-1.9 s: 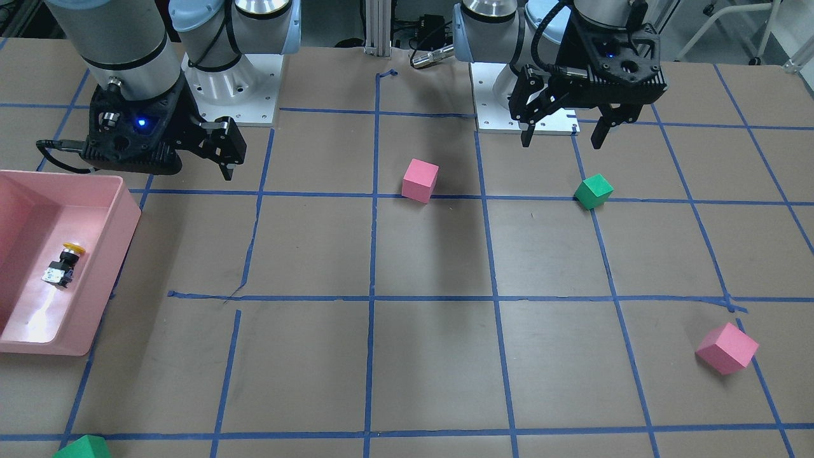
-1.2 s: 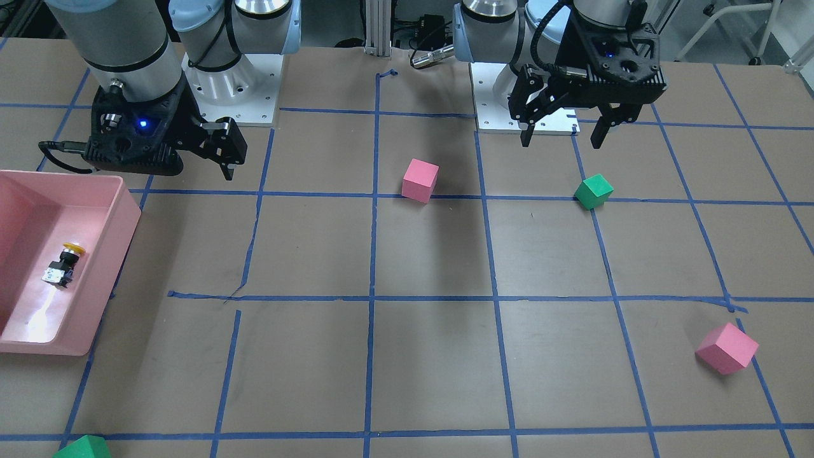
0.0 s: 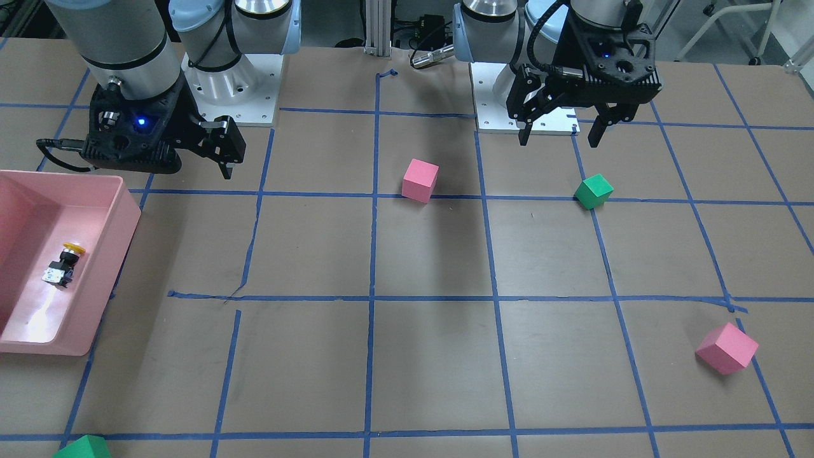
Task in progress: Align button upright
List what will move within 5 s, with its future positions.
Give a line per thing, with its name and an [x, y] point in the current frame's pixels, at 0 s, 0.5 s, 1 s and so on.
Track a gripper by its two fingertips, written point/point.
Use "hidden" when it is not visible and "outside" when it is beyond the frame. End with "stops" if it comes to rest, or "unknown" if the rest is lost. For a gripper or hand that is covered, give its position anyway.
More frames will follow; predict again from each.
yellow-capped black push button: [62, 266] [62, 266] [62, 266] [62, 266] [62, 266] [62, 266] [57, 266] [53, 267] [43, 267] [21, 265] [47, 272]
robot's right gripper: [227, 174]/[162, 168] [192, 182]/[125, 176] [48, 216]/outside [57, 266]/[6, 255] [79, 266]/[34, 254] [92, 258]/[50, 247] [96, 255]/[55, 245] [91, 254]/[61, 246] [64, 253]/[45, 248] [31, 243]/[10, 238] [65, 250]/[40, 247]

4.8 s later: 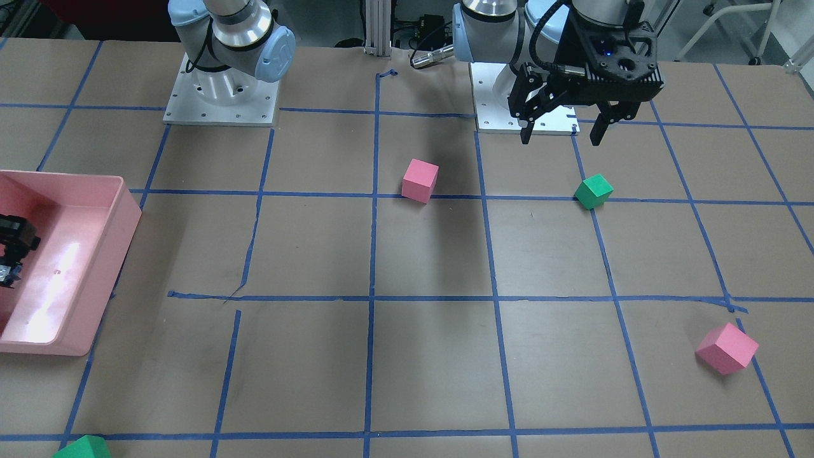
yellow-capped black push button: [8, 265] [109, 282] [210, 300] [293, 313] [324, 315] [355, 317] [373, 318] [378, 319] [383, 319] stops
robot's right gripper: [36, 244]/[12, 240] [129, 262]/[104, 259] [243, 282]/[219, 281] [314, 291]/[292, 291] [354, 293]/[333, 294] [375, 295]/[354, 297] [385, 300]/[365, 301] [389, 301]/[369, 302] [392, 301]/[372, 302] stops

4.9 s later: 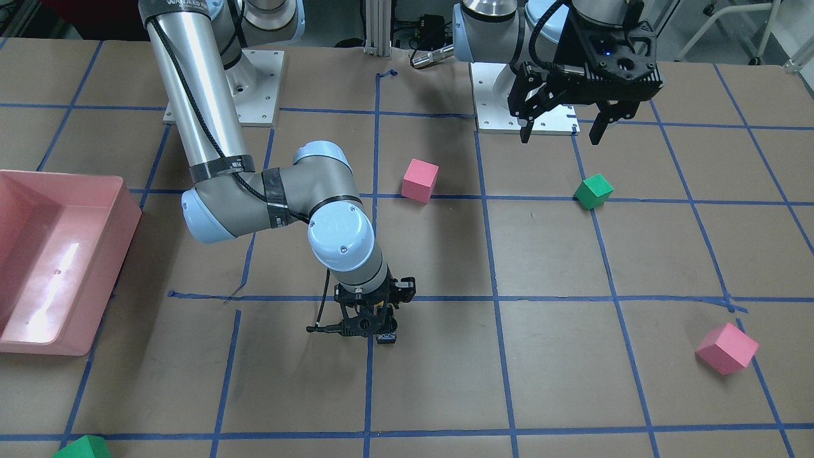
robot's left gripper: [591, 140]/[526, 140] [591, 141]/[526, 140] [579, 147]/[518, 148] [532, 170]/[476, 174] [471, 218]/[421, 221] [440, 256]/[392, 259] [420, 285]/[374, 288] [414, 296]/[369, 299] [406, 303]/[363, 304] [397, 309]/[367, 309] [388, 312]/[367, 312]
robot's right gripper: [395, 303]/[375, 305] [403, 304]/[369, 307] [403, 286]/[361, 291] [380, 252]/[329, 256] [307, 210]/[252, 211] [267, 179]/[205, 176] [258, 171]/[196, 167] [239, 173]/[175, 168] [228, 176]/[162, 171] stops

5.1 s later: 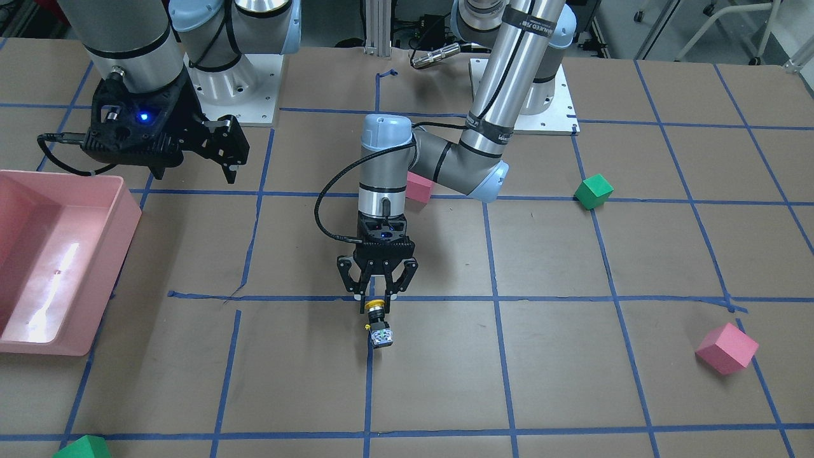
yellow-capped black push button: [378, 324] [374, 307] [371, 290] [368, 273] stops
robot's left gripper: [387, 312]/[366, 313] [383, 284]/[362, 287] [375, 253]/[356, 261] [373, 255]/[356, 264] [368, 258]/[352, 267] [380, 253]/[353, 270] [416, 242]/[374, 262] [484, 184]/[429, 188] [540, 144]/[479, 142] [562, 139]/[498, 140] [572, 138]/[507, 138]
robot's right gripper: [231, 178]/[165, 174] [231, 179]/[166, 175] [231, 179]/[166, 175] [232, 179]/[166, 175] [233, 179]/[167, 175] [232, 179]/[167, 175] [233, 179]/[167, 175] [241, 178]/[177, 176] stops

